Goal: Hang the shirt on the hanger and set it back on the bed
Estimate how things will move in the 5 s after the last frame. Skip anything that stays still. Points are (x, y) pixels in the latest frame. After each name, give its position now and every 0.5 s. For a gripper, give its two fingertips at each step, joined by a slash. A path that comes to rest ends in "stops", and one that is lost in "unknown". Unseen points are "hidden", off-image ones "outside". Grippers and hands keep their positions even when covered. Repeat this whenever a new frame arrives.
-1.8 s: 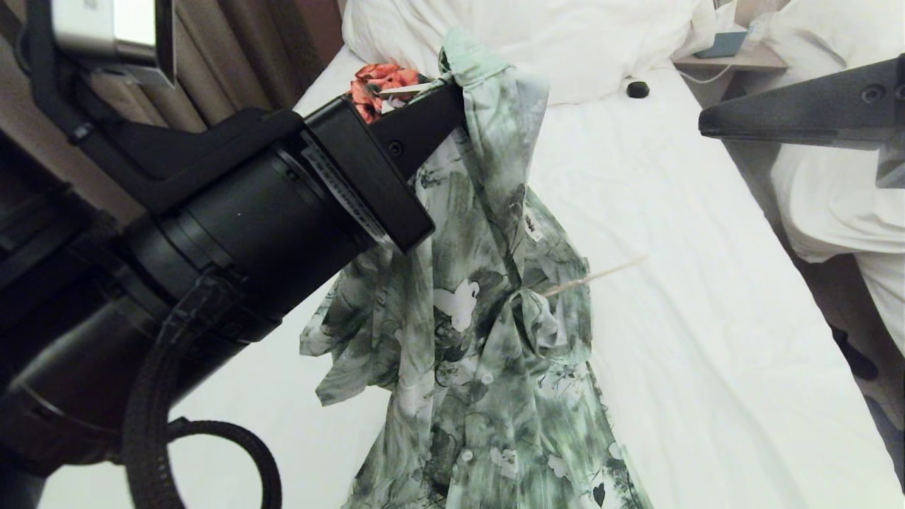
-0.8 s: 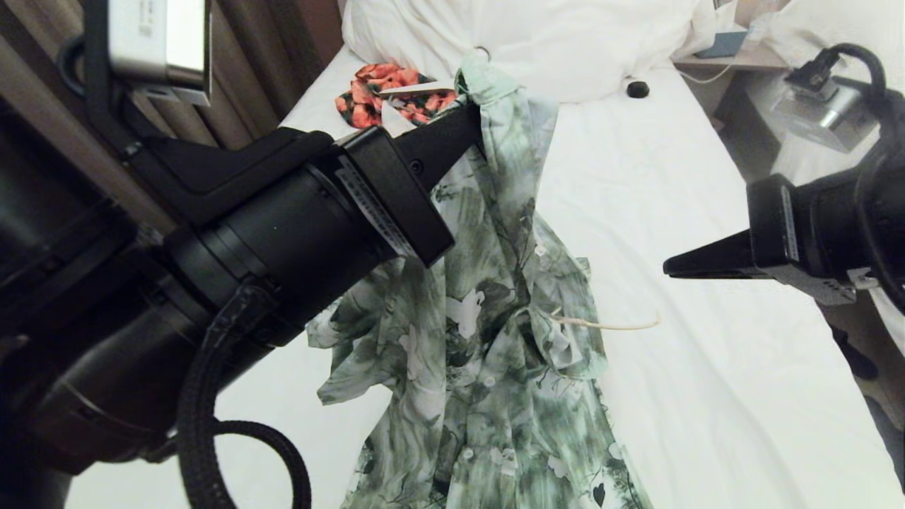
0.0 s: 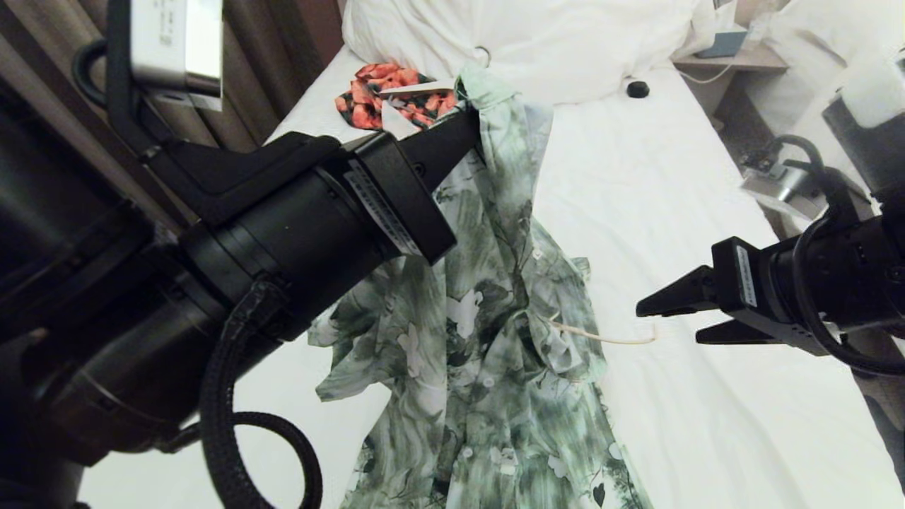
green floral shirt: (481, 341) (481, 341) (481, 341) (481, 341) (481, 342) (476, 344) (477, 360) (479, 379) (481, 395) (483, 392) (503, 395)
cream wire hanger: (542, 318) (542, 321) (542, 317) (542, 313) (539, 310) (533, 297) (535, 275) (552, 254) (573, 237) (582, 234) (595, 245)
robot's left gripper: (488, 126)/(490, 126) (486, 126)/(489, 126) (486, 126)/(488, 126) (486, 126)/(488, 126) (485, 125)/(488, 125) (487, 127)/(489, 126) (502, 145)/(504, 145) (528, 203)/(531, 203) (494, 211)/(565, 232) (419, 180)/(500, 204) (391, 152)/(419, 156)
robot's right gripper: (642, 315)/(700, 339) (620, 327)/(687, 359) (596, 282)/(647, 322) (568, 274)/(619, 312) (559, 279)/(592, 298) (576, 270)/(579, 272) (591, 211)/(593, 213) (601, 191)/(604, 193) (613, 173)/(615, 175) (622, 165)/(625, 167) (626, 180)/(628, 181)

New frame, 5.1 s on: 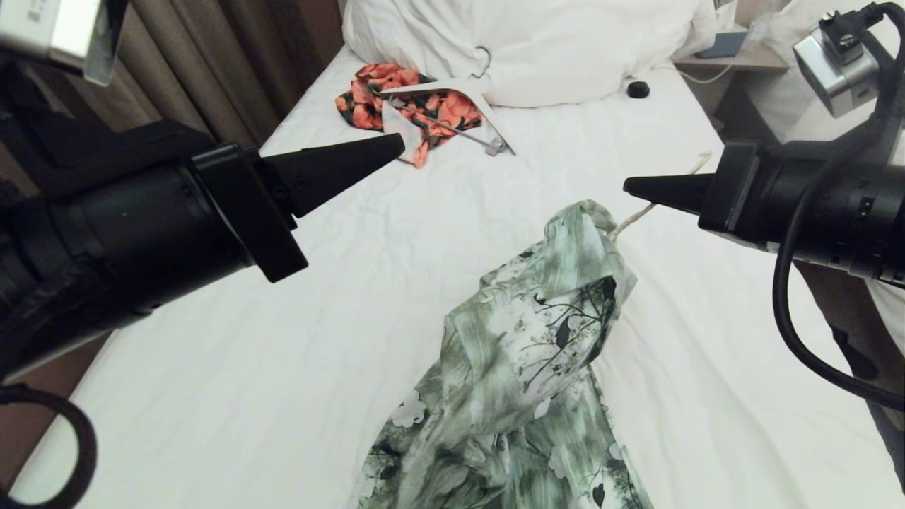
green floral shirt: (509, 396) (514, 392) (519, 387) (528, 378) (541, 369) (552, 365) (591, 354) (611, 342) stops
cream wire hanger: (598, 249) (610, 243) (622, 238) (633, 240) (642, 236) (652, 234) (691, 217) (710, 198) (707, 197) (710, 201) (710, 204)
robot's left gripper: (401, 155)/(403, 155) (406, 162)/(408, 162) (387, 178)/(388, 178) (377, 188)/(378, 188) (377, 188)/(378, 188) (381, 191)/(382, 192) (392, 214)/(393, 215) (444, 298)/(446, 299) (505, 323)/(511, 326) (494, 309)/(541, 338) (456, 283)/(513, 315)
robot's right gripper: (629, 187)/(632, 189) (650, 160)/(653, 161) (657, 157)/(659, 158) (665, 156)/(668, 157) (674, 143)/(677, 144) (676, 144)/(678, 145) (729, 111)/(733, 112) (730, 98)/(733, 99) (724, 99)/(727, 100) (726, 104)/(730, 105) (724, 109)/(727, 110)

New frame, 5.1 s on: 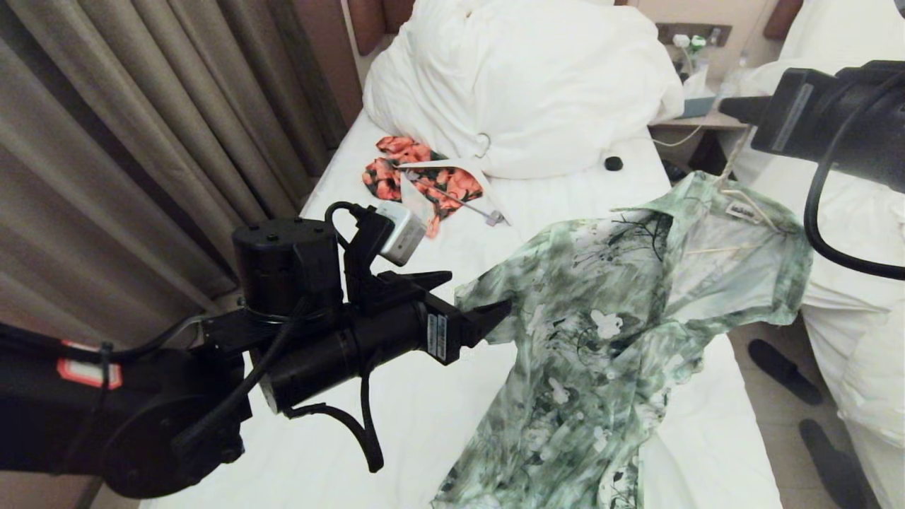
green floral shirt: (615, 345) (615, 345) (614, 341) (603, 338) (595, 340) (587, 339) (582, 336) (594, 338) (624, 342) stops
robot's left gripper: (451, 279)/(510, 311) (467, 267)/(530, 298) (485, 285)/(517, 300) (474, 276)/(475, 276) (436, 287)/(437, 288) (416, 272)/(417, 272) (405, 277)/(406, 277) (395, 271)/(411, 277) (370, 257)/(411, 271) (380, 219)/(381, 219) (365, 199)/(366, 200)
robot's right gripper: (723, 110)/(727, 111) (720, 109)/(724, 110) (720, 105)/(723, 106) (720, 104)/(724, 105) (726, 101)/(729, 102) (740, 90)/(743, 91) (750, 92)/(753, 93) (748, 93)/(751, 94) (740, 92)/(743, 92) (719, 96)/(722, 96) (710, 95)/(713, 95)

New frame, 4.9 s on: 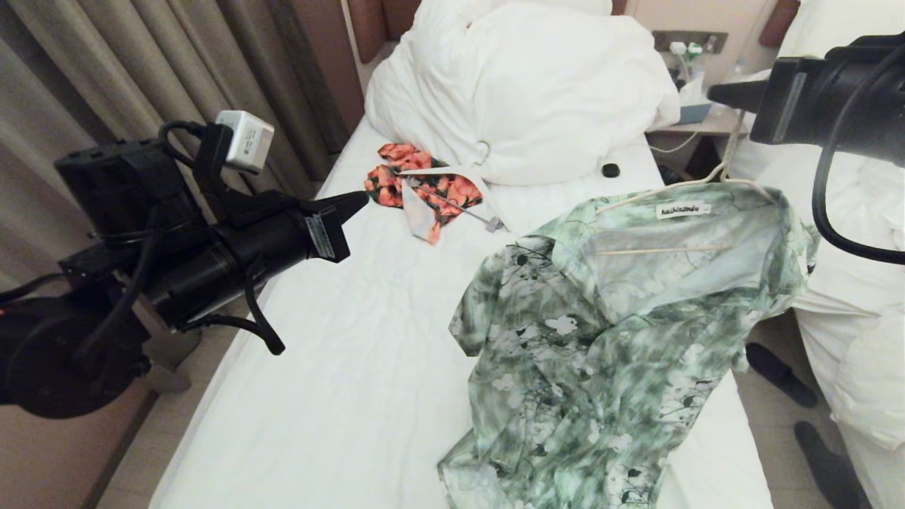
green floral shirt: (617, 342) (625, 323) (641, 274) (677, 220) (675, 198) (642, 194) (625, 191) (628, 190) (631, 195) (632, 204) (630, 214)
cream wire hanger: (707, 198) (712, 176) (741, 107) (772, 55) (770, 33) (751, 42) (739, 43) (741, 41) (743, 49) (743, 62) (735, 77)
robot's left gripper: (366, 202)/(368, 202) (363, 196)/(364, 196) (367, 198)/(368, 198) (355, 198)/(356, 198) (344, 189)/(345, 189) (346, 191)/(347, 192) (346, 191)/(347, 191) (342, 188)/(343, 188) (343, 190)/(344, 190) (346, 190)/(347, 190) (389, 198)/(390, 198)
robot's right gripper: (711, 96)/(714, 96) (720, 68)/(724, 68) outside outside outside outside outside outside outside outside outside

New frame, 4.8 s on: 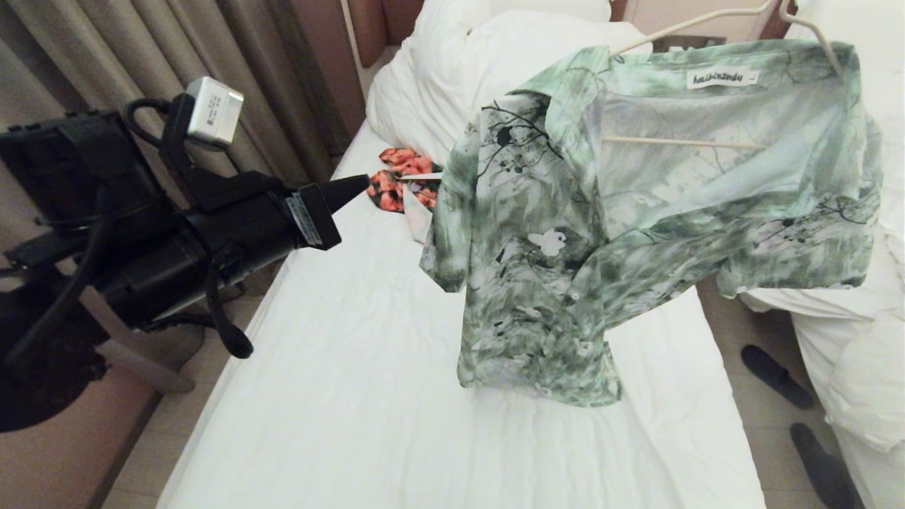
green floral shirt: (632, 209) (626, 222) (620, 235) (614, 246) (608, 249) (607, 248) (607, 251) (603, 267) (598, 276) (593, 277) (586, 272)
cream wire hanger: (742, 69) (724, 89) (706, 110) (689, 127) (679, 133) (680, 133) (673, 139) (647, 160) (626, 176) stops
robot's left gripper: (368, 187)/(369, 187) (393, 215)/(408, 217) (409, 208)/(456, 215) (429, 225)/(489, 237) (437, 233)/(502, 246) (402, 208)/(470, 225) (428, 206)/(511, 222) (470, 233)/(560, 248) (465, 225)/(553, 236) (480, 228)/(533, 235) (482, 216)/(483, 216)
robot's right gripper: outside outside outside outside outside outside outside (640, 17)/(642, 18) (620, 41)/(622, 42) (614, 43)/(616, 44) (630, 39)/(632, 40)

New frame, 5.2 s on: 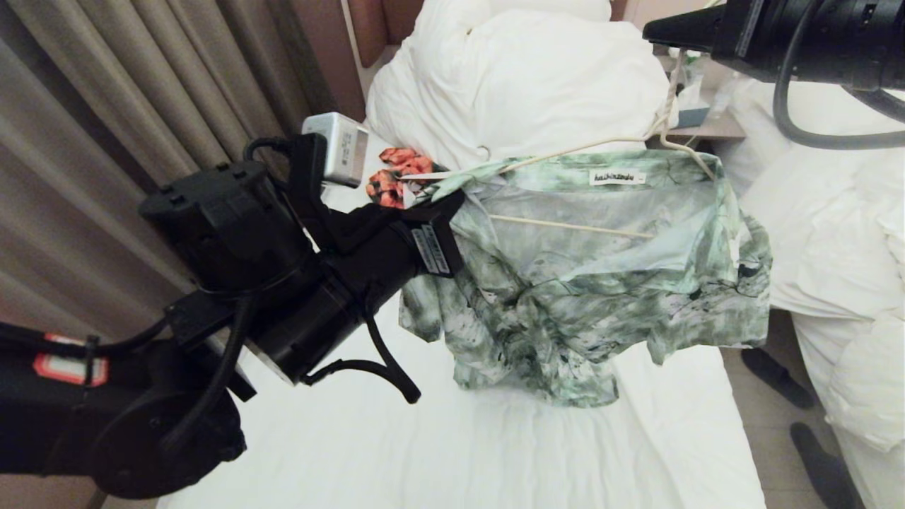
green floral shirt: (583, 269) (560, 238) (573, 256) (587, 276) (574, 285) (561, 294) (567, 285) (579, 289) (579, 307) (589, 315) (587, 351)
cream wire hanger: (622, 173) (609, 143) (608, 163) (608, 184) (599, 191) (591, 197) (599, 208) (608, 218) (596, 220) (590, 222) (583, 216)
robot's left gripper: (459, 199)/(461, 199) (401, 170)/(402, 170) (450, 201)/(451, 201) (509, 272)/(510, 272) (488, 250)/(489, 250) (491, 244)/(492, 245) (494, 250)/(495, 250) (509, 286)/(510, 286) (527, 313)/(528, 314) (535, 341)/(544, 345) (498, 311)/(544, 332)
robot's right gripper: (648, 37)/(651, 38) (690, 31)/(692, 32) (665, 27)/(667, 28) (635, 27)/(637, 28) (636, 67)/(638, 68) (627, 81)/(630, 81) (647, 84)/(649, 85) (663, 97)/(665, 98) (652, 124)/(654, 125) (647, 130)/(650, 131) (641, 126)/(643, 127)

